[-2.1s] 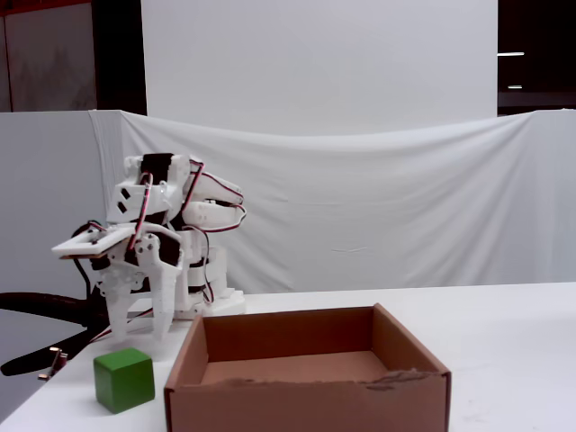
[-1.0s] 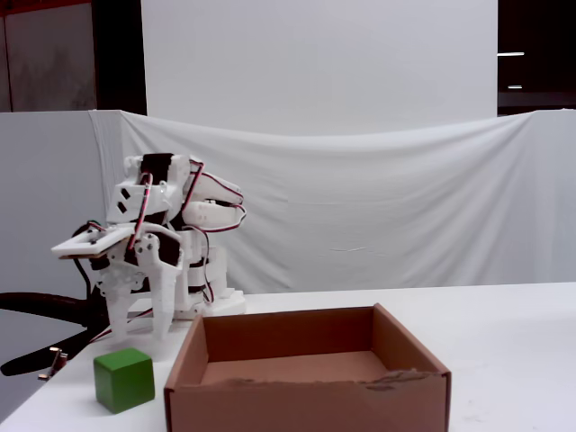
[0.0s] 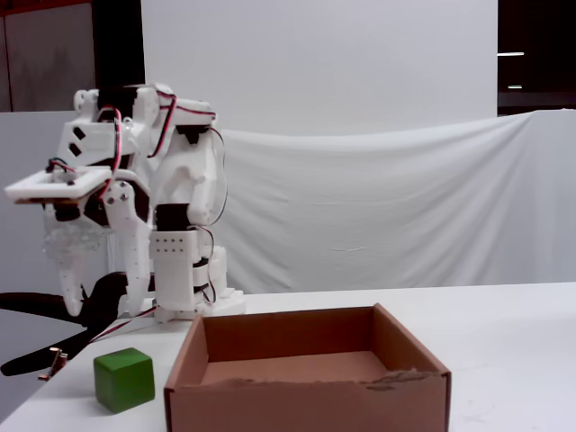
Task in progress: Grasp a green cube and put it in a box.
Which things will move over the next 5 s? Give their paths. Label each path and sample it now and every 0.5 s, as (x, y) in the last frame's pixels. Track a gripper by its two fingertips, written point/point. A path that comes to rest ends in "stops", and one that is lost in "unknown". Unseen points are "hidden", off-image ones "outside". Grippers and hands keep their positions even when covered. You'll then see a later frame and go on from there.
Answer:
green cube: (124, 380) (124, 380) (124, 380) (123, 380) (116, 383) (114, 382) (112, 375) (128, 343) (171, 274) (221, 298) (236, 336)
gripper: (64, 346)/(86, 345) (102, 356)/(135, 354) (87, 376)/(137, 371) (59, 419)/(115, 409) outside outside outside (92, 408)/(108, 404) (157, 316)/(170, 315) (228, 338)/(240, 336) (240, 392)/(251, 388)

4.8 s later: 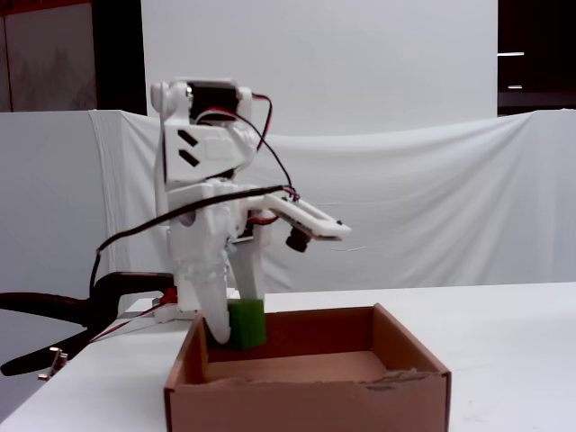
green cube: (236, 324) (237, 354) (241, 356) stops
gripper: (241, 370)/(252, 367) (242, 405)/(253, 401) (244, 413)/(263, 405) (145, 313)/(175, 311) (123, 346)/(141, 347) (139, 353)/(154, 354) stops

